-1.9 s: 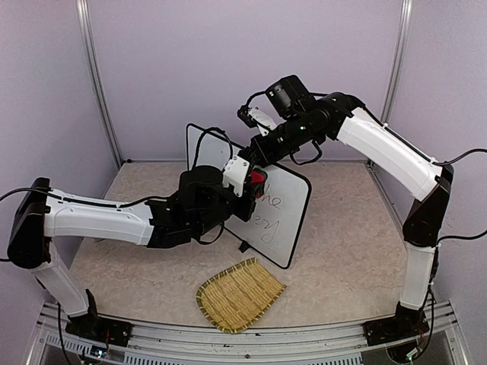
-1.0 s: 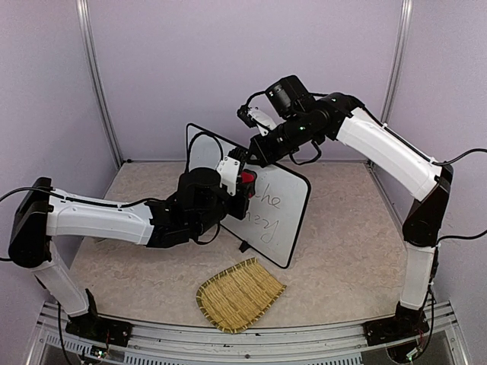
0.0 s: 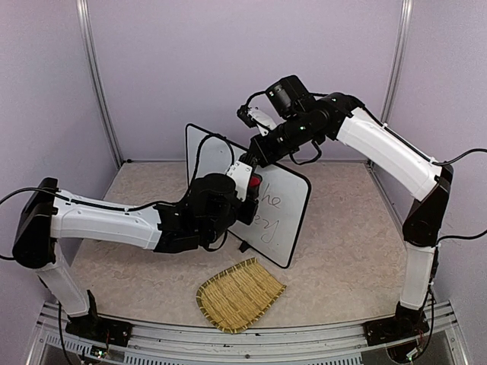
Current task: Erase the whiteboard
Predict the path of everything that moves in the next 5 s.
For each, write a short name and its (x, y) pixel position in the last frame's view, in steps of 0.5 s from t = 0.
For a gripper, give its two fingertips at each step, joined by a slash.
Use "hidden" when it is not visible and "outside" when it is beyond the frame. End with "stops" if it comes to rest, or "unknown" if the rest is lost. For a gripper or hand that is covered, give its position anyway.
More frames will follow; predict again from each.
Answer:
red and black eraser: (254, 188) (247, 183) (250, 191) (256, 196) (254, 193) (251, 190) (252, 189) (263, 194) (254, 186) (265, 187) (274, 190)
robot's left gripper: (248, 183)/(255, 187) (243, 180)/(250, 183) (246, 188)/(253, 191) (253, 194)/(260, 197) (256, 196)/(263, 199) (231, 177)/(238, 179) (254, 191)/(261, 194) (259, 192)/(266, 196) (248, 182)/(255, 185) (257, 183)/(264, 186) (267, 187)/(274, 191)

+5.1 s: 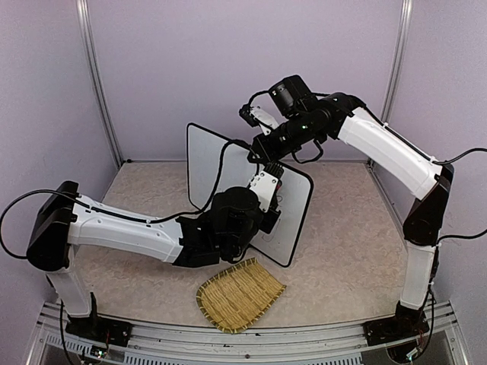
red and black eraser: (275, 191) (259, 182) (268, 193) (263, 193) (259, 190) (271, 194) (276, 196) (271, 193) (277, 197) (283, 201) (279, 196)
robot's left gripper: (266, 187)/(274, 191) (252, 179)/(259, 182) (265, 193)/(272, 197) (254, 187)/(261, 190) (254, 187)/(261, 190) (267, 192)/(274, 195) (271, 193)/(278, 197) (268, 191)/(275, 194) (258, 186)/(265, 189) (277, 198)/(284, 202) (276, 197)/(284, 201)

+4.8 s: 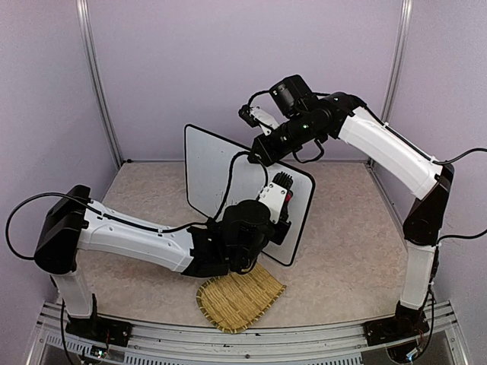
red and black eraser: (285, 202) (270, 188) (263, 178) (289, 183) (291, 185) (275, 183) (293, 193) (292, 190) (286, 183) (262, 179) (244, 177)
robot's left gripper: (279, 199)/(286, 202) (255, 177)/(262, 180) (257, 175)/(265, 178) (282, 178)/(290, 181) (303, 188)/(310, 192) (270, 181)/(277, 184) (281, 186)/(289, 190) (295, 193)/(302, 197) (282, 178)/(288, 181) (248, 173)/(254, 175) (241, 176)/(247, 177)

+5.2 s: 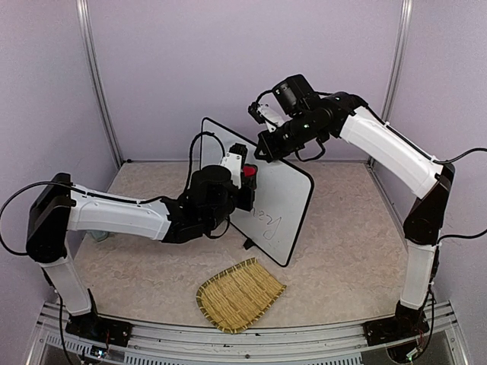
red and black eraser: (249, 177) (285, 207) (297, 216) (251, 193) (198, 169) (197, 185) (196, 191) (187, 187) (191, 187) (196, 188) (202, 189)
robot's left gripper: (248, 177)/(255, 179) (281, 204)/(287, 207) (294, 212)/(300, 216) (251, 192)/(257, 195) (196, 166)/(202, 167) (195, 186)/(201, 187) (194, 188)/(200, 190) (186, 186)/(191, 187) (187, 187)/(192, 188) (194, 187)/(199, 187) (200, 188)/(205, 188)
robot's right gripper: (256, 157)/(257, 156) (253, 157)/(254, 157) (249, 159)/(250, 159) (248, 159)/(249, 159) (247, 160)/(248, 160) (248, 159)/(249, 159) (250, 158)/(251, 158) (252, 158)/(253, 157) (252, 158)/(253, 157) (255, 156)/(256, 156) (256, 156)/(257, 155)

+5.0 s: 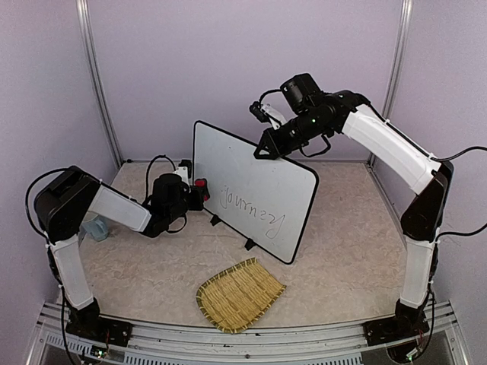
red and black eraser: (202, 189) (198, 192) (202, 195) (212, 197) (217, 199) (215, 198) (209, 193) (215, 192) (221, 191) (214, 181) (226, 185)
robot's left gripper: (200, 188)/(205, 188) (187, 186)/(192, 185) (199, 195)/(204, 195) (210, 196)/(215, 196) (215, 198)/(221, 198) (218, 199)/(223, 199) (205, 190)/(210, 190) (221, 191)/(226, 192) (219, 189)/(224, 190) (213, 180)/(218, 180) (225, 184)/(230, 185)

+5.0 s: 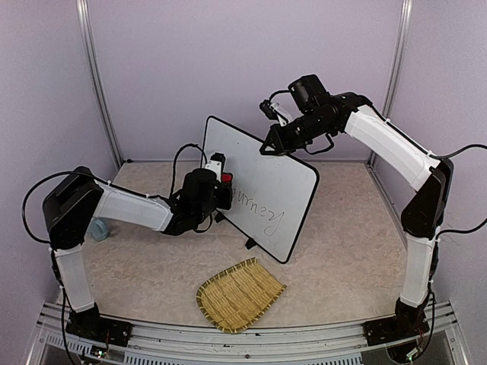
red and black eraser: (226, 185) (213, 183) (217, 189) (219, 196) (220, 199) (223, 196) (227, 181) (229, 168) (223, 183) (222, 183) (228, 164)
robot's left gripper: (225, 184)/(230, 185) (211, 181)/(216, 182) (216, 189)/(222, 189) (218, 197)/(223, 196) (219, 200)/(225, 199) (221, 198)/(227, 198) (226, 183)/(232, 182) (228, 163)/(233, 163) (222, 181)/(227, 182) (221, 183)/(226, 184) (225, 161)/(230, 161)

